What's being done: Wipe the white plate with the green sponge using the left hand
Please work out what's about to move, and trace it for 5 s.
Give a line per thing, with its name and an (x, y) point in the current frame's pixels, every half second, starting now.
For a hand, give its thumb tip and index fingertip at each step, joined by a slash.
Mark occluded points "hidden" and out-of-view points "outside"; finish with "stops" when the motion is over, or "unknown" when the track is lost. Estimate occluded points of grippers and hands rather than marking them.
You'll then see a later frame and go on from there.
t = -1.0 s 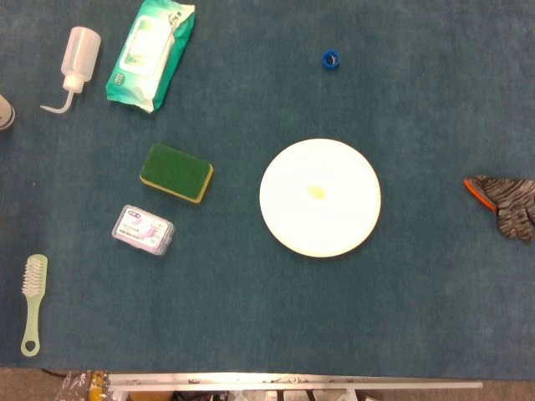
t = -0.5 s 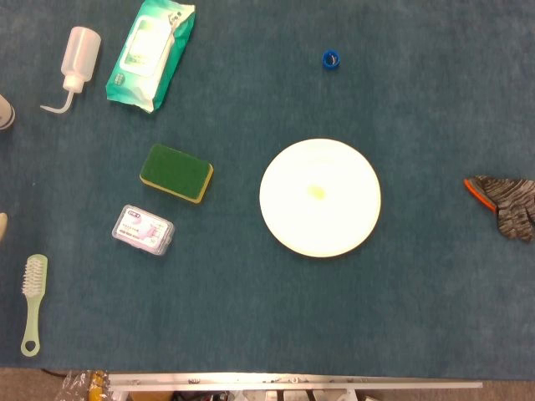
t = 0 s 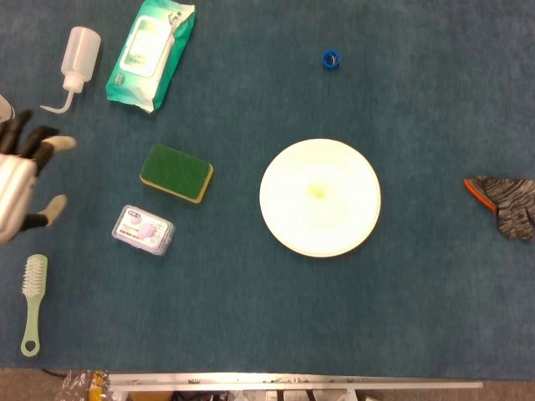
green and yellow sponge: (176, 173) (176, 173) (176, 173) (176, 173) (176, 176) (192, 173) (224, 181) (258, 190) (281, 196) (292, 191) (298, 186)
left robot hand: (63, 199)/(74, 143) (121, 193)/(148, 143) (132, 190)/(159, 141) (144, 189)/(170, 140) (149, 189)/(171, 146) (160, 187)/(187, 140) (198, 188)/(225, 147) (234, 194)/(264, 157) (261, 197)/(290, 164) (274, 190)/(302, 159) (280, 186)/(308, 154)

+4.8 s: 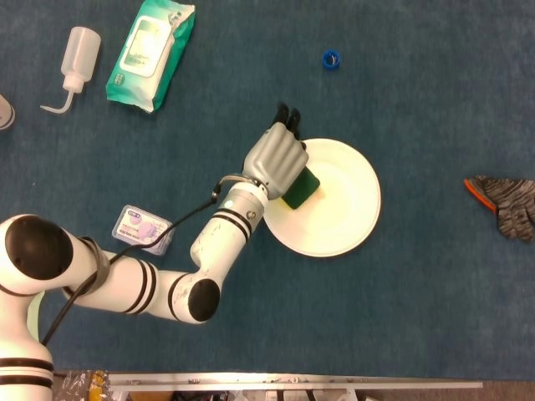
green and yellow sponge: (293, 181) (306, 193) (314, 192) (300, 177) (309, 196) (313, 196) (289, 173) (245, 160) (202, 157) (177, 155) (177, 155)
left robot hand: (274, 181)/(302, 150) (288, 192)/(317, 160) (296, 191)/(324, 160) (282, 176)/(309, 145) (291, 196)/(320, 164) (296, 195)/(325, 164) (270, 172)/(298, 139) (221, 164)/(249, 126) (177, 164)/(208, 111) (144, 159)/(171, 96) (131, 151)/(151, 88)

